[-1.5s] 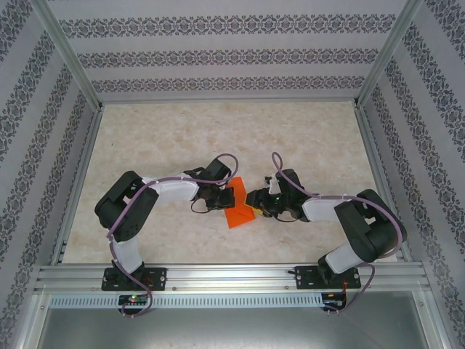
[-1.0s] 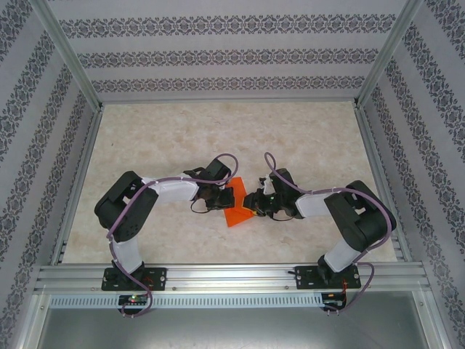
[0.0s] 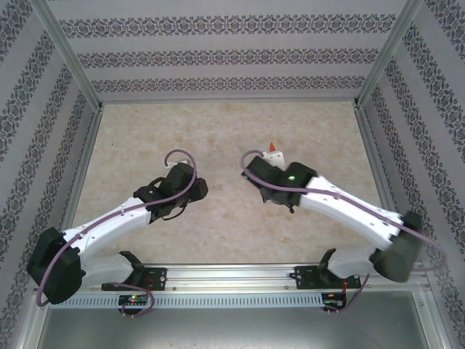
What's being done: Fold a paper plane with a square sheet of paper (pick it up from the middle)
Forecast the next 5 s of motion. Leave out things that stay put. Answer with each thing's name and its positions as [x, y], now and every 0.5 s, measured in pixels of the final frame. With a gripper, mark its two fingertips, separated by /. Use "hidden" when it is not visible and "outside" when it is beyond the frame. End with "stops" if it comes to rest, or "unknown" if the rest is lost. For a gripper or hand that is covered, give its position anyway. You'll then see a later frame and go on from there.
orange paper sheet: [272, 170] [263, 188] [253, 205] [251, 209] [251, 209] [251, 209] [251, 208] [249, 208] stops
robot's left gripper: [195, 189]/[203, 186] [167, 193]/[177, 187] [179, 194]/[187, 190] [240, 201]/[242, 201] [242, 209]/[243, 209] [242, 209]/[242, 209] [242, 209]/[242, 209] [239, 210]/[242, 210] [241, 216]/[254, 224] [245, 225]/[256, 238] [248, 224]/[248, 224]
robot's right gripper: [277, 185]/[277, 184] [247, 211]/[252, 209] [236, 201]/[249, 201] [261, 205]/[270, 211] [257, 210]/[265, 216] [257, 211]/[264, 216] [256, 211]/[261, 215] [257, 205]/[261, 208] stops

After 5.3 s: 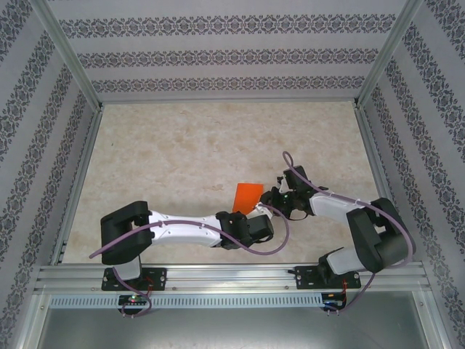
robot's left gripper: [246, 224]/[247, 224] [245, 226]/[245, 226] [243, 222]/[243, 223] [237, 215]/[237, 215] [235, 216]/[235, 216] stops
robot's right gripper: [258, 204]/[262, 208] [256, 192]/[257, 193] [249, 197]/[250, 197] [248, 197]/[248, 197] [247, 197]/[248, 197] [247, 197]/[248, 197] [247, 197]/[248, 197] [247, 196]/[248, 197] [246, 196]/[249, 196] [249, 194]/[250, 195] [242, 206]/[243, 206]

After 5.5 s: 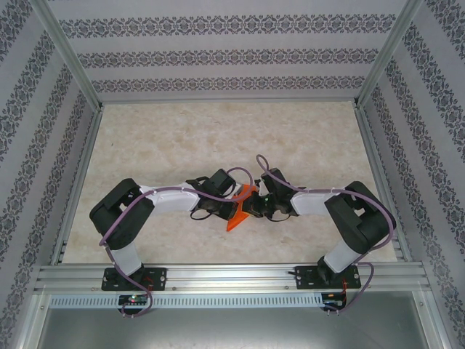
robot's right gripper: [241, 210]/[242, 211] [244, 206]/[246, 207] [249, 210]/[250, 210] [250, 207]/[251, 207] [239, 212]/[239, 212] [240, 213]/[240, 213] [237, 215]/[238, 215] [234, 218]/[234, 218] [232, 219]/[232, 220] [232, 222]/[232, 223] [229, 222]/[230, 223]

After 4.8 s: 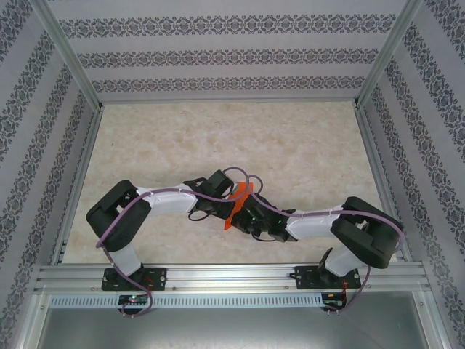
robot's right gripper: [232, 223]/[233, 223] [226, 224]/[227, 224] [225, 223]/[225, 223] [225, 226]/[225, 227] [224, 226]/[225, 226] [227, 226]/[228, 226] [226, 224]/[227, 224] [229, 221]/[230, 222] [237, 213]/[237, 213] [236, 214]/[236, 215] [242, 207]/[242, 208]

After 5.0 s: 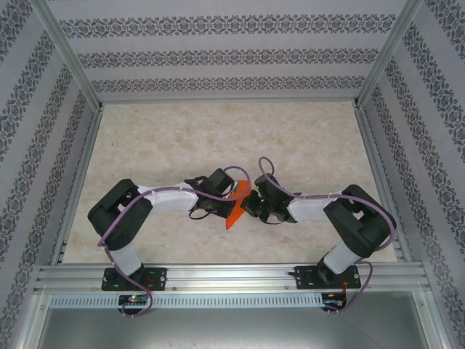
robot's left gripper: [228, 211]/[229, 211] [228, 211]/[229, 211] [228, 211]/[229, 211] [217, 198]/[224, 200] [226, 210]/[226, 210] [223, 212]/[223, 213] stops
robot's right gripper: [242, 207]/[242, 208] [246, 198]/[247, 198] [246, 203]/[247, 203] [247, 203]/[247, 203] [244, 196]/[247, 197] [245, 199]/[251, 204] [240, 200]/[247, 204] [243, 198]/[249, 203] [245, 197]/[252, 202] [241, 198]/[245, 202] [236, 197]/[240, 200]

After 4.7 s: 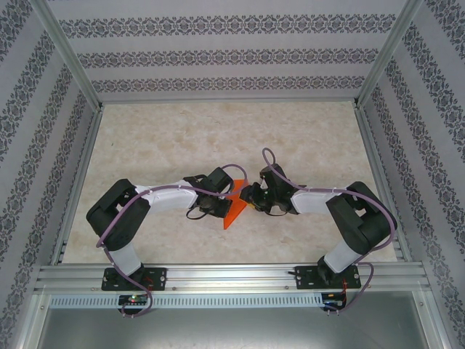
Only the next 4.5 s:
robot's left gripper: [223, 212]/[224, 212] [221, 213]/[222, 213] [215, 207]/[219, 208] [221, 218]/[229, 221] [222, 218]/[233, 223] [223, 219]/[232, 224] [226, 221]/[227, 221] [216, 220]/[219, 222] [211, 214]/[218, 217] [210, 214]/[222, 219]
robot's right gripper: [240, 198]/[245, 202] [233, 201]/[238, 203] [231, 204]/[237, 206] [236, 202]/[237, 203] [237, 204]/[238, 205] [238, 204]/[239, 206] [238, 200]/[242, 204] [232, 198]/[238, 201] [234, 204]/[234, 204] [227, 200]/[230, 202]

